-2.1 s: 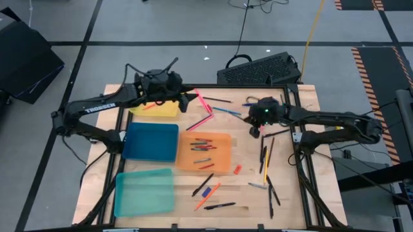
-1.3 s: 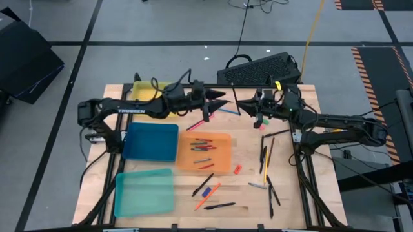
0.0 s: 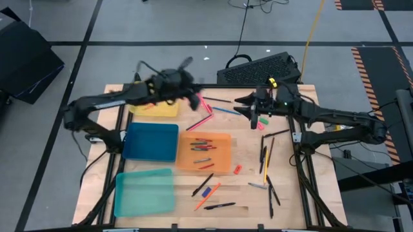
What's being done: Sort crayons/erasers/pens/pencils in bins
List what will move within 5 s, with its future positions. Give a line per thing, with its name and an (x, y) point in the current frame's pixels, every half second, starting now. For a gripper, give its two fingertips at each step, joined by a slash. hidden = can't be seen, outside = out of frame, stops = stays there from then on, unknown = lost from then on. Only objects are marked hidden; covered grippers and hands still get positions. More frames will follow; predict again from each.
dark brown pencil: hidden (152, 92) (153, 99) (154, 106) hidden hidden hidden hidden hidden hidden hidden
blue pencil: (226, 111) (226, 111) (226, 111) (226, 111) (227, 111) (228, 113) (228, 118) (225, 103) (226, 90) (224, 93) (236, 123)
yellow bin: (154, 99) (154, 99) (154, 101) (155, 102) (156, 99) (156, 103) (157, 108) stops
orange pencil: (156, 104) (156, 104) (155, 105) (155, 106) (155, 107) (156, 109) (158, 117) (159, 121) stops
robot's left gripper: (201, 86)/(202, 87) (156, 87)/(156, 88) (161, 90)/(162, 91) (155, 106)/(156, 109) (154, 97)/(155, 104) (162, 102)/(162, 107) (158, 111)/(158, 116) (180, 99)/(183, 103) (209, 81)/(213, 90) (216, 82)/(217, 90) (222, 89)/(222, 96)
robot's right gripper: (233, 107)/(235, 100) (221, 106)/(224, 98) (232, 116)/(235, 110) (236, 113)/(239, 108) (229, 113)/(231, 109) (233, 115)/(233, 114) (233, 122)/(234, 121) (230, 106)/(230, 106) (231, 88)/(231, 87) (225, 89)/(225, 89) (224, 91)/(224, 91)

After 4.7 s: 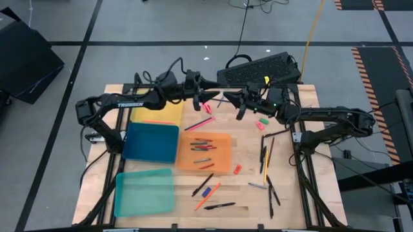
blue pencil: (222, 97) (245, 140) (248, 142) (251, 144) (254, 146) (254, 140) (248, 133) (226, 97) (225, 97) (222, 96) (203, 97)
robot's left gripper: (219, 85)/(219, 92) (221, 91)/(221, 98) (207, 88)/(211, 96) (206, 87)/(210, 95) (205, 92)/(208, 100) (203, 89)/(206, 97) (199, 85)/(202, 93) (205, 93)/(206, 101) (224, 98)/(224, 104) (230, 101)/(230, 102) (203, 93)/(203, 93)
robot's right gripper: (223, 92)/(223, 92) (224, 101)/(224, 100) (253, 130)/(259, 127) (250, 135)/(257, 134) (252, 138)/(257, 138) (256, 130)/(256, 130) (247, 123)/(247, 123) (227, 86)/(227, 86) (226, 85)/(226, 85) (225, 87)/(226, 86) (224, 91)/(226, 87)

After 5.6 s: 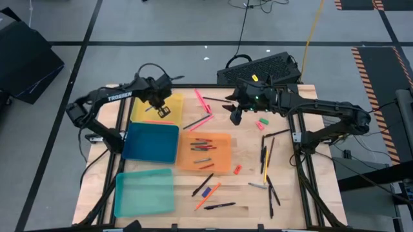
pink pencil: (202, 123) (202, 123) (202, 123) (202, 123) (201, 124) (203, 121) (205, 114) (195, 90) (191, 84) (189, 84) hidden
robot's left gripper: (159, 104)/(160, 104) (160, 110)/(160, 111) (157, 101)/(159, 107) (148, 99)/(153, 105) (147, 98)/(153, 104) (152, 100)/(158, 105) (165, 97)/(171, 102) (187, 89)/(189, 96) (197, 84)/(198, 89) (191, 85)/(191, 86) (158, 103)/(158, 103)
robot's right gripper: (222, 106)/(225, 98) (224, 120)/(225, 113) (213, 123)/(213, 116) (206, 124)/(206, 118) (210, 124)/(209, 120) (214, 123)/(214, 123) (211, 114)/(211, 113) (204, 94)/(204, 93) (198, 91)/(198, 90) (199, 91)/(200, 87) (204, 109)/(205, 102)

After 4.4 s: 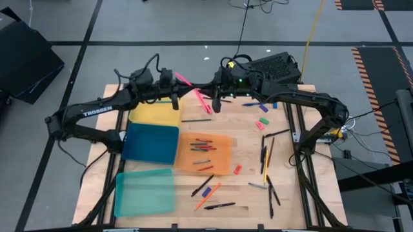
pink pencil: (189, 84) hidden hidden hidden (157, 103) stops
robot's left gripper: (194, 85)/(195, 86) (162, 100)/(162, 100) (149, 107)/(150, 108) (152, 102)/(153, 106) (151, 93)/(154, 99) (152, 94)/(156, 100) (153, 95)/(156, 101) (153, 96)/(157, 101) (158, 99)/(161, 104) (158, 93)/(162, 98) (163, 94)/(167, 99)
robot's right gripper: (198, 90)/(199, 87) (205, 105)/(206, 99) (202, 122)/(203, 116) (202, 123)/(203, 118) (202, 123)/(204, 118) (209, 137)/(210, 133) (201, 117)/(203, 111) (204, 121)/(205, 116) (212, 123)/(212, 121) (215, 123)/(215, 123) (215, 121)/(215, 121)

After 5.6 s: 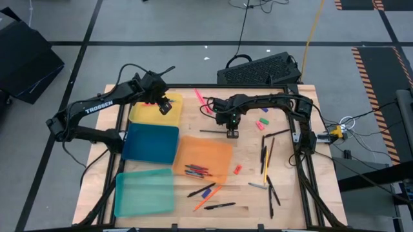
dark green pencil: (215, 131) (215, 132) (215, 132) (215, 126) (213, 116) (206, 93) (203, 82) (200, 82) (197, 83) (181, 84) hidden
robot's left gripper: (165, 95)/(169, 100) (165, 94)/(169, 100) (165, 94)/(169, 99) (166, 95)/(171, 100) (170, 96)/(174, 101) (192, 89)/(194, 94) (199, 83)/(201, 93) (203, 84)/(204, 89) (204, 87)/(204, 87) (170, 91)/(170, 91) (155, 105)/(156, 105)
robot's right gripper: (231, 129)/(231, 128) (227, 134)/(227, 129) (232, 137)/(232, 134) (232, 134)/(232, 134) (225, 121)/(225, 120) (211, 97)/(211, 97) (208, 95)/(208, 94) (205, 95)/(205, 94) (206, 94)/(206, 92) (212, 105)/(214, 99) (213, 107)/(216, 102)

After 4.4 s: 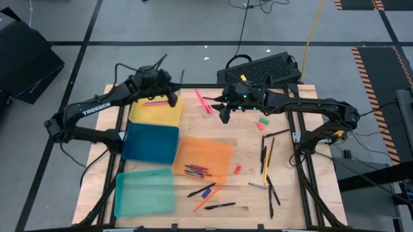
dark green pencil: (181, 84) hidden hidden (160, 106) stops
pink pencil: (203, 101) (203, 101) (203, 101) (203, 101) (203, 101) (202, 100) (200, 91) (197, 83) (195, 73) (193, 64) (191, 68)
robot's left gripper: (180, 86)/(181, 87) (157, 103)/(157, 104) (156, 104)/(157, 109) (152, 93)/(156, 102) (151, 93)/(156, 101) (152, 94)/(157, 102) (161, 101)/(167, 109) (179, 100)/(184, 106) (195, 79)/(196, 87) (196, 75)/(196, 83) (196, 77)/(196, 79)
robot's right gripper: (211, 105)/(214, 99) (213, 105)/(216, 100) (206, 114)/(210, 109) (194, 111)/(199, 107) (207, 110)/(213, 108) (209, 111)/(212, 109) (207, 108)/(208, 107) (208, 98)/(209, 97) (206, 82)/(207, 81) (205, 85)/(206, 83) (199, 90)/(200, 88)

